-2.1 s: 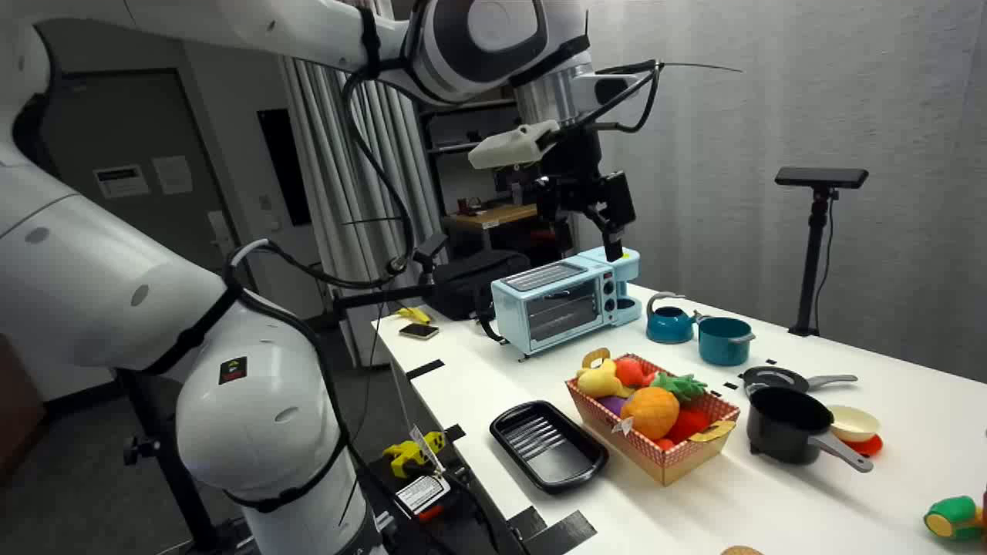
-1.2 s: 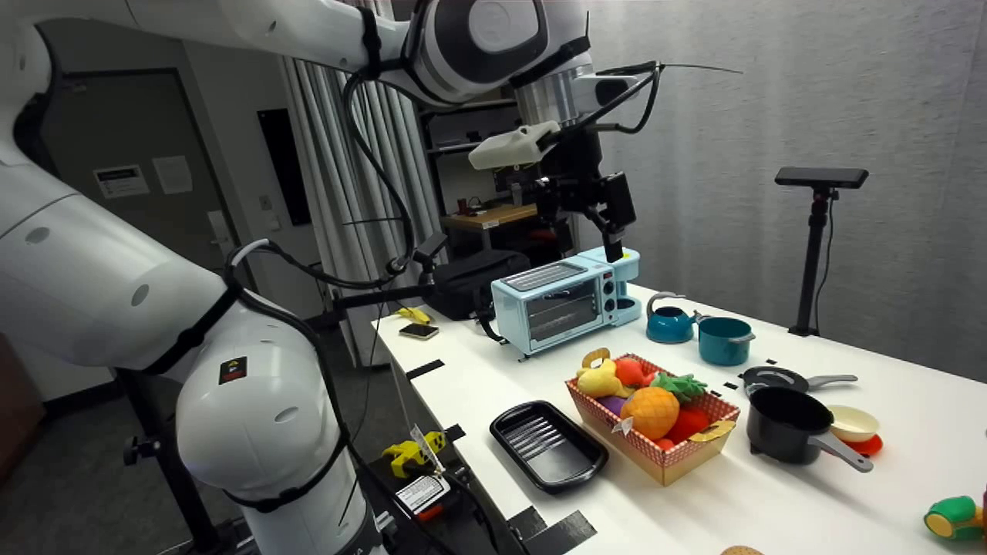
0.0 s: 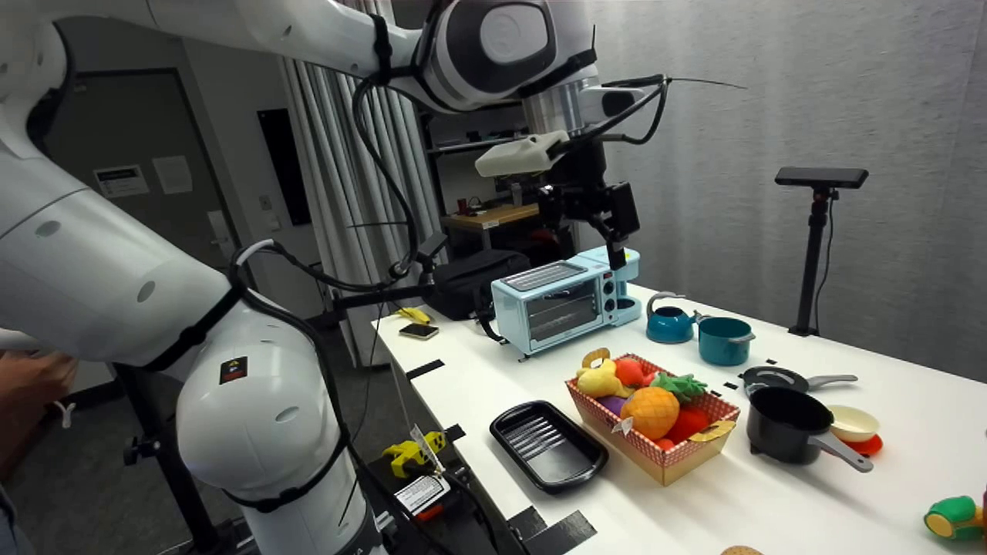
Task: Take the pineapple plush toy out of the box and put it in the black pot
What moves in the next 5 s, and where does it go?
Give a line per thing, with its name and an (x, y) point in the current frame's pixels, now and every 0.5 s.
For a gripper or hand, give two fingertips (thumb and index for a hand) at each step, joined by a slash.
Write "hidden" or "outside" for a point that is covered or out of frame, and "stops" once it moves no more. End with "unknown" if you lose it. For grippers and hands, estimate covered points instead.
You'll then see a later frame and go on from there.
human hand: (46, 347)/(76, 359) (83, 341)/(113, 351) (113, 339)/(145, 343) (71, 321)/(101, 335) (48, 315)/(90, 321) (80, 332)/(120, 335) (108, 350)/(147, 351) (133, 368)/(173, 366) (148, 384)/(186, 380) (147, 395)/(182, 394) (145, 407)/(178, 408)
gripper: (619, 266)/(573, 258) (634, 292)/(586, 283) (640, 307)/(593, 296) (642, 318)/(597, 307) (643, 317)/(598, 306) (641, 329)/(596, 317) (646, 350)/(602, 336) (648, 373)/(605, 356) (657, 389)/(615, 372) (674, 410)/(632, 390) (672, 435)/(632, 413)

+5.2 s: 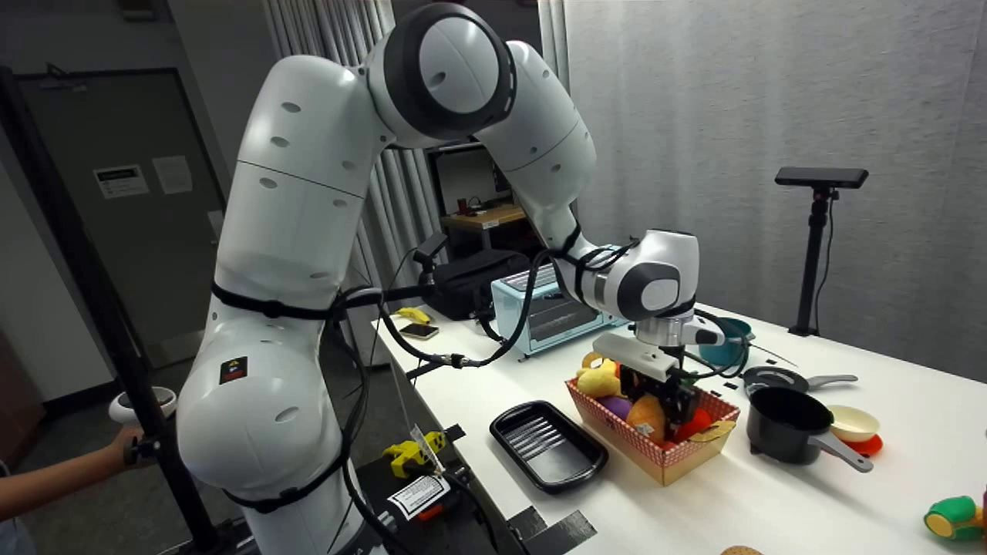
pineapple plush toy: (657, 412) (669, 387) (682, 361) (694, 331) (697, 318) (700, 296) (715, 291) (731, 293) (750, 294) (768, 294) (775, 296)
human hand: (145, 412)/(176, 413) (133, 376)/(168, 378) (124, 344)/(161, 346) (130, 335)/(166, 338) (140, 322)/(177, 328) (170, 331)/(200, 336) (192, 341)/(221, 346) outside outside outside outside
gripper: (667, 437)/(637, 420) (663, 423)/(649, 416) (684, 378)/(674, 374) (697, 347)/(687, 344) (701, 333)/(690, 330) (703, 312)/(692, 309) (713, 305)/(704, 301) (728, 315)/(720, 309) (741, 312)/(734, 305) (756, 315)/(751, 308) (759, 317)/(755, 310)

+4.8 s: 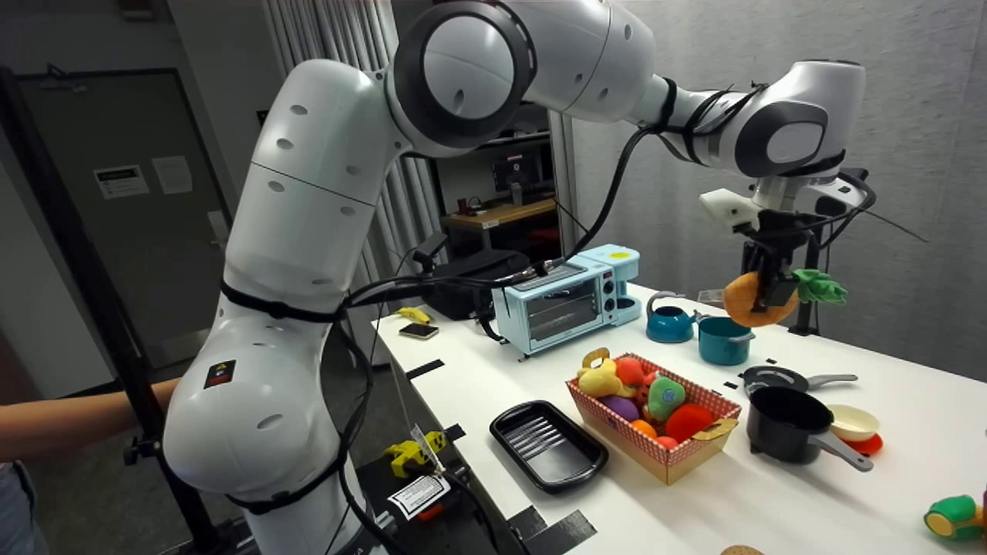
pineapple plush toy: (774, 296) (776, 303) (778, 344) (776, 385) stops
human hand: outside outside outside outside (207, 328)/(239, 335) (166, 316)/(201, 325) (127, 318)/(167, 316) (98, 331)/(135, 325) outside outside outside
gripper: (758, 317)/(754, 310) (762, 319)/(752, 303) (770, 316)/(753, 289) (771, 315)/(753, 288) (770, 313)/(752, 286) (763, 301)/(740, 277) (760, 289)/(730, 272) (750, 298)/(716, 282) (725, 328)/(692, 312) stops

